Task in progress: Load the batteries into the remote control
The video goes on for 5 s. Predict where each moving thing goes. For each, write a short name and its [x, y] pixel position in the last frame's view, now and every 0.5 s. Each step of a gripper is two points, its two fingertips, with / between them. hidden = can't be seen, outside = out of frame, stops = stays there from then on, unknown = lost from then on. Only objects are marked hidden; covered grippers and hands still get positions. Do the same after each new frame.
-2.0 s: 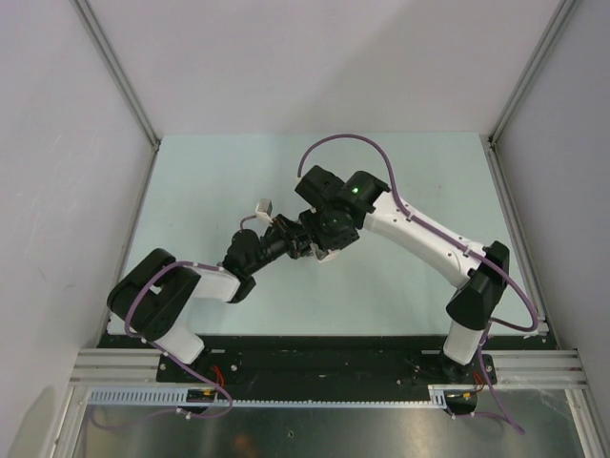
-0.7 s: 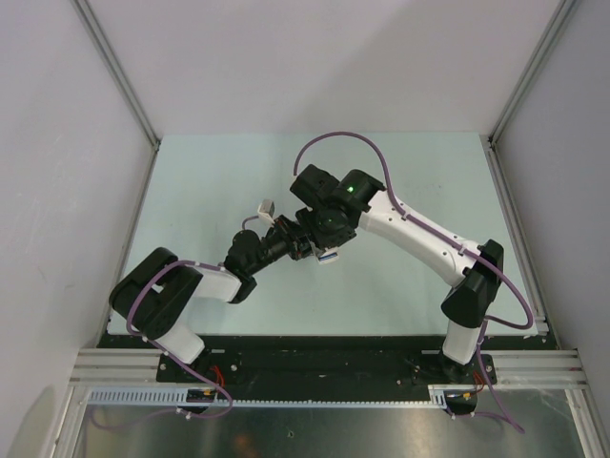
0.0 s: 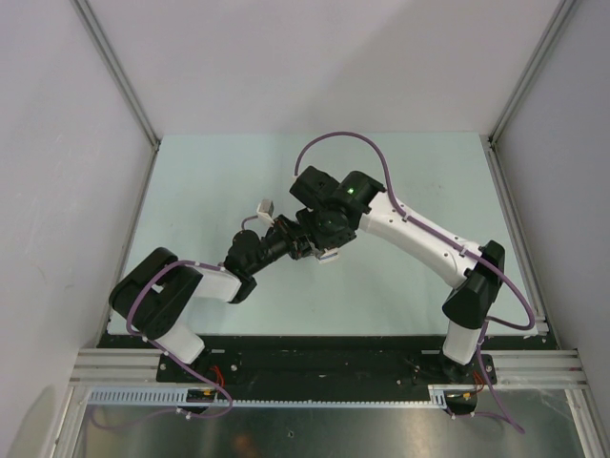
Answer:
robot's right gripper: [320, 254]/[336, 246] [321, 255]/[337, 248] [321, 258]/[337, 250] [321, 259]/[337, 251] [320, 259]/[338, 251] [319, 259]/[339, 250] [320, 256]/[341, 247] [322, 241]/[345, 234] [327, 245]/[349, 247] [326, 248]/[342, 254] [323, 251]/[336, 256]

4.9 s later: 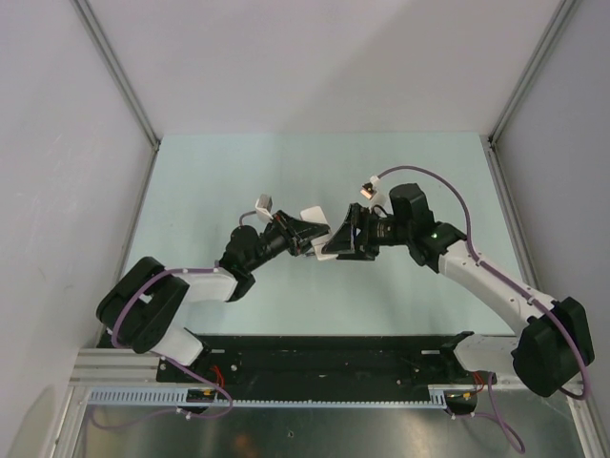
robot's right gripper: [323, 250]/[336, 255] [322, 251]/[333, 256] [324, 253]/[330, 256] [328, 253]/[332, 255] [329, 254]/[333, 256] [330, 255]/[334, 257] [330, 250]/[339, 256] [320, 251]/[339, 255] [319, 256]/[347, 251] [323, 261]/[348, 254] [320, 262]/[344, 254]

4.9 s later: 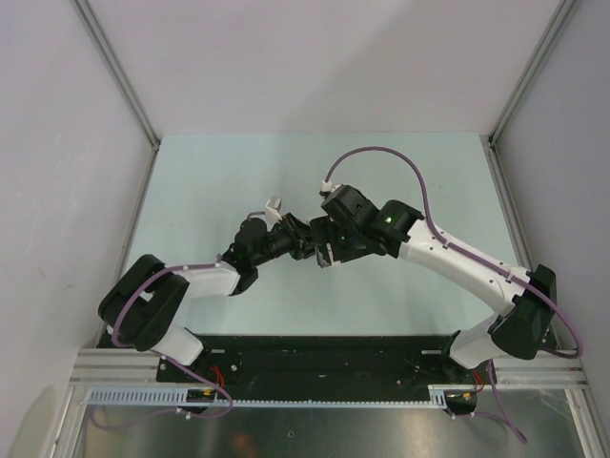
white remote control: [325, 242] [325, 242] [322, 244] [317, 246] [306, 254] [294, 265] [287, 266] [282, 259] stops
small white battery cover: [331, 260] [331, 260] [337, 256] [345, 250] [355, 254] [353, 260] stops
robot's left gripper: [332, 239]/[334, 236] [332, 240]/[333, 236] [332, 240]/[333, 236] [325, 243]/[327, 240] [311, 253]/[312, 251] [301, 261]/[302, 260] [295, 262]/[296, 260] [290, 251]/[290, 252] [286, 246]/[286, 247] [288, 249]/[289, 248] [289, 251]/[289, 249]
robot's right gripper: [320, 261]/[345, 254] [324, 262]/[342, 256] [326, 260]/[343, 255] [336, 249]/[353, 245] [351, 261]/[367, 259] [344, 262]/[365, 259] [346, 241]/[376, 238] [358, 246]/[390, 246] [358, 248]/[388, 248] [349, 259]/[378, 257] [340, 260]/[368, 257]

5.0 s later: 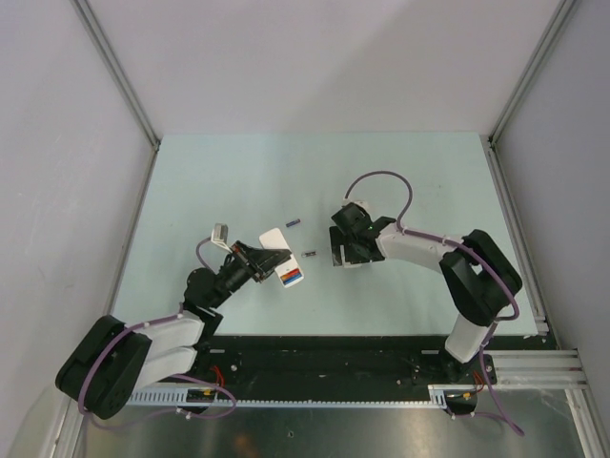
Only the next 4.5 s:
white remote control: [281, 258] [282, 259] [282, 259] [295, 256] [309, 252] stops
robot's left gripper: [289, 251]/[289, 249] [289, 252]/[289, 250] [289, 251]/[289, 250] [302, 254]/[303, 252] [318, 246]/[319, 243] stops
robot's right gripper: [340, 261]/[368, 258] [343, 264]/[366, 260] [349, 263]/[358, 262] [339, 248]/[353, 243] [328, 266]/[342, 259] [317, 273]/[330, 266] stops

